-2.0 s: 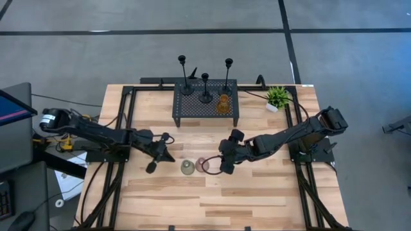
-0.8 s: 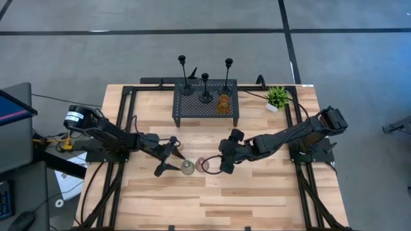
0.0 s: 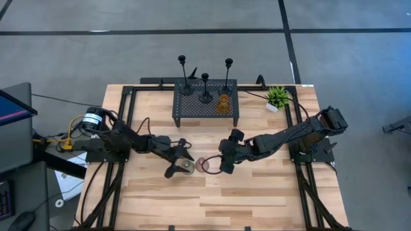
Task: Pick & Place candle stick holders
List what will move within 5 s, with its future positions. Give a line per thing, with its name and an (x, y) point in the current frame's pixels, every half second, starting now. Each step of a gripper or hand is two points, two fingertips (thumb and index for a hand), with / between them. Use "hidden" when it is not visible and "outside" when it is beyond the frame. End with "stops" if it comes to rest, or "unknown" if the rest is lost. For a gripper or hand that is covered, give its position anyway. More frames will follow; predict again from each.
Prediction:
green glass candle holder: (187, 167) (188, 166) (186, 163) (182, 155) (188, 140) (194, 125) (199, 113) (202, 111) (206, 108) stops
robot's left gripper: (194, 161)/(190, 172) (194, 162)/(190, 171) (193, 163)/(191, 169) (187, 154)/(186, 160) (190, 131)/(189, 137) (198, 109)/(199, 114) (203, 105)/(204, 110) (205, 103)/(207, 108) (206, 100)/(207, 105) stops
robot's right gripper: (219, 155)/(222, 144) (219, 155)/(222, 144) (219, 155)/(222, 144) (219, 155)/(223, 144) (221, 155)/(224, 144) (226, 154)/(229, 144) (225, 149)/(228, 138) (230, 145)/(233, 134) (241, 141)/(244, 130) stops

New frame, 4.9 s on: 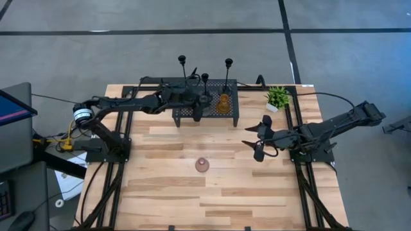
robot's left gripper: (207, 100)/(209, 104) (207, 99)/(209, 104) (211, 99)/(213, 103) (210, 99)/(212, 104) (208, 98)/(212, 105) (208, 96)/(213, 104) (208, 95)/(212, 104) (200, 95)/(203, 104) (194, 112)/(195, 118) (186, 135)/(186, 136) (182, 156)/(182, 156)

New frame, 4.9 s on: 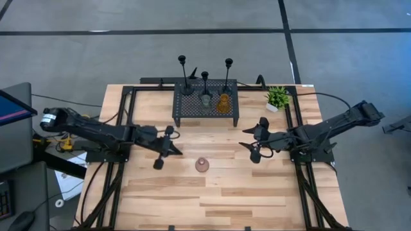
pink glass candle holder: (202, 165) (202, 165) (202, 165) (202, 165) (202, 165) (202, 165) (202, 165) (202, 164) (202, 164) (199, 161) (193, 150)
robot's left gripper: (182, 153)/(182, 153) (185, 159)/(185, 160) (192, 159)/(190, 163) (195, 155)/(192, 165) (201, 155)/(198, 167) (206, 156)/(204, 167) (206, 156)/(204, 167) (206, 158)/(204, 165) (206, 158)/(204, 165) (205, 158)/(204, 165) (197, 146)/(196, 153)

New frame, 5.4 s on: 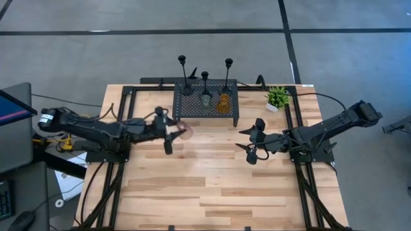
pink glass candle holder: (184, 130) (184, 112) (185, 110) (186, 108) stops
robot's left gripper: (185, 122)/(186, 130) (182, 102)/(185, 108) (185, 97)/(188, 102) (185, 96)/(189, 101) (185, 96)/(189, 101) (185, 96)/(190, 101) (185, 92)/(191, 100) (188, 93)/(192, 100) (184, 103)/(185, 106) (173, 119)/(173, 119) (171, 135)/(171, 135)
robot's right gripper: (236, 144)/(239, 133) (236, 144)/(239, 133) (236, 144)/(239, 133) (236, 144)/(239, 133) (236, 144)/(239, 133) (236, 144)/(239, 133) (236, 144)/(239, 133) (236, 144)/(239, 133) (236, 144)/(239, 133) (242, 149)/(242, 137) (245, 147)/(245, 134)

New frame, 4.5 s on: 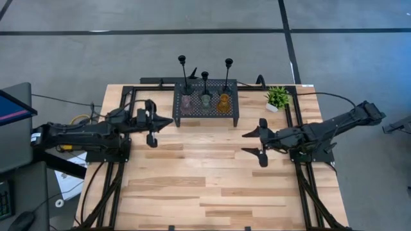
robot's left gripper: (173, 119)/(173, 119) (171, 135)/(171, 135) (171, 134)/(171, 134) (172, 133)/(172, 133) (163, 130)/(163, 130) (159, 127)/(159, 127) (159, 127)/(159, 128) (160, 129)/(160, 129) (161, 132)/(161, 132) (164, 131)/(164, 131) (165, 132)/(165, 133)
robot's right gripper: (242, 149)/(242, 137) (245, 147)/(245, 134) (245, 146)/(245, 134) (245, 146)/(245, 134) (251, 150)/(249, 137) (256, 148)/(253, 136) (271, 149)/(266, 137) (269, 152)/(265, 140) (264, 156)/(260, 144) stops

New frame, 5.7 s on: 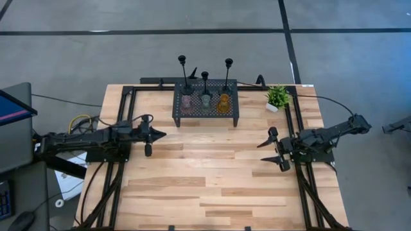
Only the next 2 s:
human hand: outside outside (3, 230)/(10, 223) (5, 229)/(15, 219) (6, 228)/(20, 215)

